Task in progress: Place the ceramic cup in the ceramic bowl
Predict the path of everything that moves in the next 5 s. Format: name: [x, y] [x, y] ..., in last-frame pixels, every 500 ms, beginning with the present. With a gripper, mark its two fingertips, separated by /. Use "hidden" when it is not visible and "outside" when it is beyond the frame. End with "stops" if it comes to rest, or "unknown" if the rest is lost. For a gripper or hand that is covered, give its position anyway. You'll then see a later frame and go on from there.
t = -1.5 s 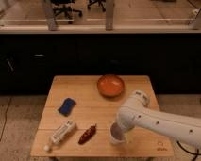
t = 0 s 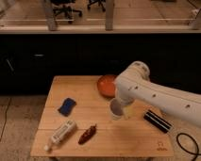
white ceramic cup: [117, 109] [115, 104] [112, 99] [110, 94] [108, 89] [108, 83] [108, 80] [109, 80] [110, 81] [111, 83] [110, 84]
robot's right gripper: [120, 102]/[119, 101] [118, 97]/[117, 95] [116, 92]/[115, 91] [115, 87]/[114, 86] [111, 82]/[111, 81] [109, 77]/[109, 76] [111, 74]/[110, 73] [113, 76]/[112, 75] [114, 77]/[113, 76] [114, 80]/[113, 79] [114, 83]/[111, 77]

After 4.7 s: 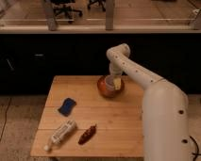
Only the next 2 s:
robot's right gripper: [113, 81]/[113, 79] [114, 85]/[111, 75] [115, 87]/[110, 73] stops

